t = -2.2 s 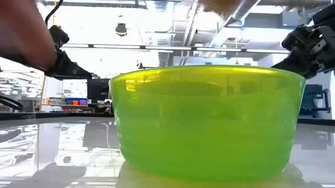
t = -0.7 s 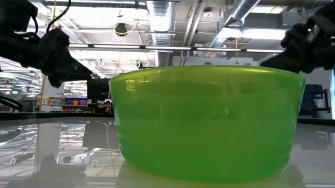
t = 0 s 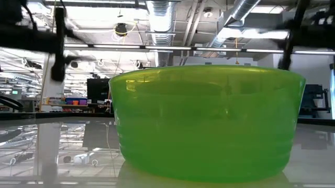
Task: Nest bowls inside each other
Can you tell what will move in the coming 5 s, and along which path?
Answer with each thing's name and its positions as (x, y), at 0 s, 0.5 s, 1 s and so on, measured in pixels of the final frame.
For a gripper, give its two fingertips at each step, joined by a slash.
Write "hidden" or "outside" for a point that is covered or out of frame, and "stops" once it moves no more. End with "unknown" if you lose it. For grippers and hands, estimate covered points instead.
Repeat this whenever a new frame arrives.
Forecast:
robot's left gripper: (96, 53)/(97, 43) (85, 12)/(82, 2) (89, 20)/(87, 10) (90, 23)/(89, 14) (91, 28)/(90, 19) (91, 28)/(90, 19) (91, 28)/(90, 19) (91, 30)/(91, 21) (94, 31)/(93, 21) (94, 31)/(93, 21) outside
robot's right gripper: (254, 30)/(253, 32) outside outside (232, 62)/(235, 63) (243, 99)/(248, 98) (246, 120)/(247, 120) (211, 64)/(211, 65) outside (174, 68)/(174, 68) (169, 83)/(171, 84) (163, 0)/(170, 13)

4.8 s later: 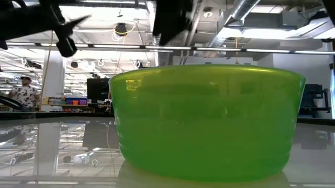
translucent green bowl: (207, 121) (207, 121) (207, 121) (207, 121) (207, 121) (207, 121) (207, 121) (207, 121) (207, 121) (185, 119) (220, 58)
teal bowl: hidden hidden hidden hidden (128, 23) (149, 32) hidden hidden hidden hidden hidden
robot's left gripper: (90, 12)/(85, 1) (46, 13)/outside outside outside (127, 43)/(127, 43) (164, 57)/(164, 57) (176, 97)/(177, 97) (166, 97)/(173, 90) (156, 63)/(163, 55) (127, 44)/(132, 37) (119, 40)/(123, 33)
robot's right gripper: (155, 35)/(161, 45) outside outside outside/(220, 2) outside/(212, 6) (226, 17)/(231, 27) (272, 14)/(275, 31) (282, 10)/(284, 31) (241, 34)/(249, 61) (242, 80)/(255, 114) (225, 142)/(225, 143)

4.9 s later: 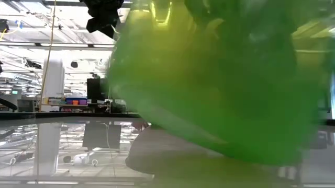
translucent green bowl: (228, 70) (189, 8) (178, 20) (178, 64) hidden hidden hidden hidden hidden hidden hidden
robot's left gripper: (119, 40)/(124, 33) (119, 34)/(123, 27) (121, 32)/(125, 24) (122, 31)/(126, 23) (121, 32)/(126, 24) (120, 32)/(125, 24) (118, 33)/(123, 26) stops
robot's right gripper: (233, 145)/(236, 148) (181, 28)/(182, 29) (184, 40)/(184, 41) (184, 77)/(184, 77) (175, 82)/(177, 85) (179, 80)/(185, 82) (174, 80)/(177, 82) (173, 90)/(177, 94) (178, 105)/(182, 109) (188, 115)/(188, 116) (188, 104)/(188, 104)

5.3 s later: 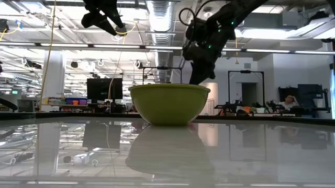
pink bowl: (183, 113) hidden hidden hidden hidden hidden (186, 74) (174, 53) (168, 79) (166, 91) hidden
robot's left gripper: (117, 35)/(123, 28) (118, 34)/(124, 27) (118, 33)/(124, 25) (117, 36)/(124, 29) (116, 41)/(123, 33) (118, 39)/(124, 32) (122, 37)/(128, 29) (118, 26)/(123, 19) (114, 25)/(119, 18) (111, 22)/(116, 15) (107, 19)/(112, 11)
robot's right gripper: (188, 88)/(188, 88) (185, 102)/(188, 105) (186, 113)/(190, 114) (175, 100)/(179, 101) (174, 111)/(178, 112) (180, 111)/(180, 111) (177, 62)/(177, 63) (161, 40)/(161, 41) (155, 83)/(156, 83) (158, 94)/(159, 94) (150, 84)/(156, 87)

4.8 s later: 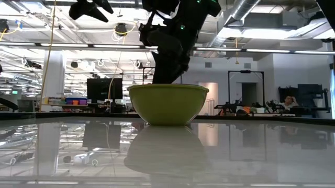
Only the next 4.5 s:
robot's left gripper: (109, 21)/(114, 14) (100, 10)/(103, 1) outside (73, 6)/outside (79, 17)/(78, 6) (91, 24)/(90, 15) (94, 37)/(94, 28) (96, 53)/(96, 44) (91, 75)/(92, 68) (92, 74)/(91, 70)
robot's right gripper: (153, 91)/(157, 92) (149, 41)/(156, 51) outside outside outside outside (274, 3)/(267, 20) (265, 24)/(260, 38) (262, 46)/(260, 57) (263, 53)/(259, 58)

